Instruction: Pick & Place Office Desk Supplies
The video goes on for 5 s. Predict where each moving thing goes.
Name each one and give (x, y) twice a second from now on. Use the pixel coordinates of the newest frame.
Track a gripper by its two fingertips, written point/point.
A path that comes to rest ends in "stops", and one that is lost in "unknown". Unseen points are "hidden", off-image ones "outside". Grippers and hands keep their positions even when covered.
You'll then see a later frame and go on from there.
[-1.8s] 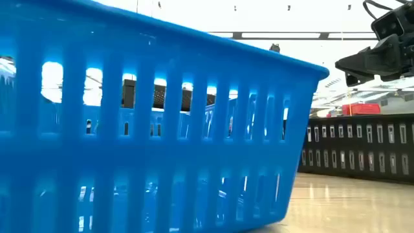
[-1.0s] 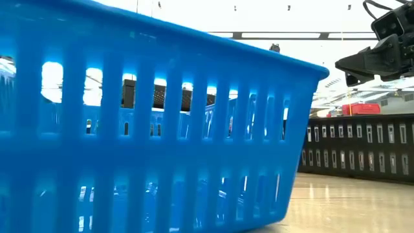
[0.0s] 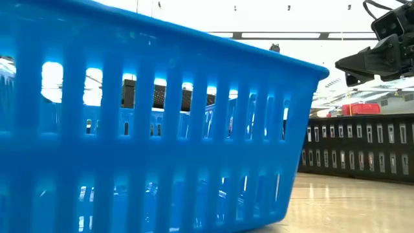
left gripper: outside outside outside outside outside (91, 63)/(84, 61) (103, 74)/(97, 71) (106, 74)/(99, 71) (105, 71)/(99, 69) (102, 66)/(96, 63) (100, 63)/(94, 61)
right gripper: (335, 64)/(337, 67) (335, 63)/(337, 66) (335, 63)/(337, 65) (334, 61)/(336, 63) (329, 57)/(332, 55) (312, 66)/(315, 61) (307, 91)/(310, 89) (302, 105)/(307, 105) (296, 117)/(302, 119) (300, 137)/(307, 140) (303, 148)/(310, 151)

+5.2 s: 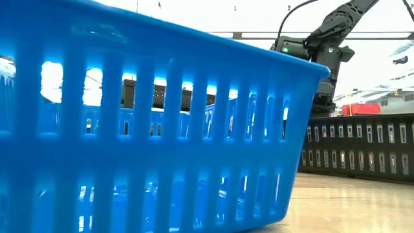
left gripper: (100, 63)/(94, 61) (100, 63)/(94, 61) (101, 64)/(94, 62) (102, 67)/(96, 65) (102, 67)/(96, 65) (104, 70)/(97, 67) (105, 72)/(99, 70) stops
right gripper: (303, 150)/(310, 153) (297, 150)/(303, 153) (293, 147)/(299, 151) (291, 137)/(296, 140) (282, 128)/(287, 131) (283, 135)/(289, 139) (283, 141)/(289, 144) (279, 140)/(285, 143) (273, 133)/(278, 137) (258, 113)/(265, 118) (248, 95)/(260, 101)

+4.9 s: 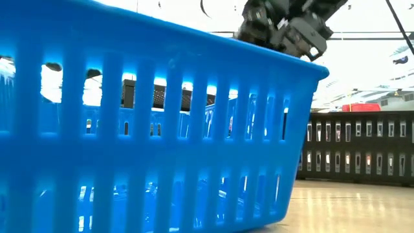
black plastic basket: (350, 147) (350, 147) (350, 147) (350, 147) (351, 147) (351, 147) (359, 148) stops
yellow crayon box: hidden hidden hidden hidden hidden hidden hidden hidden hidden (176, 107) (166, 76)
left gripper: (105, 73)/(99, 71) (105, 73)/(99, 71) (105, 73)/(99, 71) (105, 73)/(99, 71) (105, 73)/(99, 71) (105, 73)/(99, 71) (105, 73)/(99, 71) (105, 73)/(99, 71) (101, 73)/(95, 68) (96, 72)/(91, 66) (98, 69)/(94, 62)
right gripper: (249, 94)/(260, 100) (243, 97)/(260, 102) (230, 118)/(248, 121) (219, 134)/(235, 137) (213, 137)/(227, 140) (213, 136)/(221, 138) (213, 128)/(221, 131) (207, 115)/(215, 118) (195, 107)/(203, 109) (183, 99)/(191, 101) (169, 66)/(177, 69)

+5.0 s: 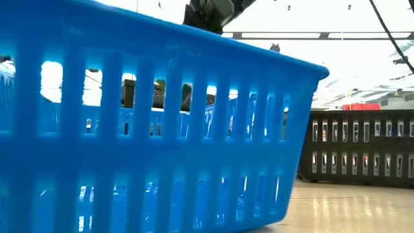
yellow crayon box: (166, 76) (146, 36) (138, 19) (148, 16) hidden hidden hidden hidden hidden hidden (144, 20)
left gripper: (98, 69)/(94, 62) (103, 55)/(100, 47) (120, 43)/(116, 32) (138, 31)/(146, 30) (154, 24)/(169, 26) (162, 22)/(180, 23) (163, 21)/(180, 23) (162, 19)/(178, 22) (159, 17)/(171, 18) (155, 15)/(164, 13) (150, 17)/(160, 14)
right gripper: (169, 66)/(177, 69) (151, 25)/(157, 27) (151, 5)/(153, 8) (149, 2)/(153, 5) (149, 1)/(153, 3) (149, 0)/(153, 3) outside outside outside outside outside

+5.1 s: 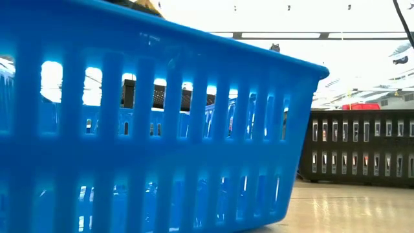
blue plastic basket: (149, 126) (149, 126) (149, 126) (149, 126) (149, 126) (146, 127) (139, 129) (132, 131) (132, 130) (136, 130) (140, 130)
yellow crayon box: (133, 25) (118, 36) (118, 44) (146, 32) (157, 36) (143, 60) (128, 94) (116, 122) (121, 124) (121, 126) (121, 129)
left gripper: (148, 21)/(162, 18) (135, 25)/(150, 18) (133, 34)/(144, 28) (168, 12)/(179, 6) (183, 16)/(195, 11) (172, 46)/(184, 43) (154, 78)/(165, 77) (144, 98)/(157, 100) (148, 97)/(162, 99) (147, 80)/(160, 82) (144, 58)/(156, 61)
right gripper: outside outside outside (292, 54)/(307, 45) (311, 59)/(330, 54) (319, 57)/(339, 54) (319, 56)/(339, 51) (317, 54)/(337, 49) (316, 53)/(336, 48) (323, 51)/(346, 43) (333, 49)/(359, 37)

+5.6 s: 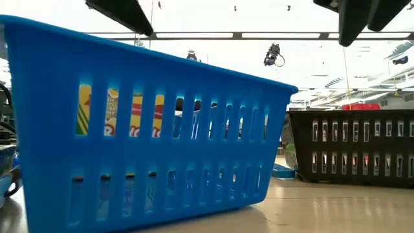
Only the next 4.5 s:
left gripper: (141, 32)/(152, 36) (139, 21)/(148, 26) outside outside outside outside outside (80, 18)/(71, 20) (62, 12)/(57, 12) (64, 12)/(58, 14)
right gripper: (344, 46)/(375, 30) outside outside outside outside outside outside outside outside (334, 114)/(339, 115)

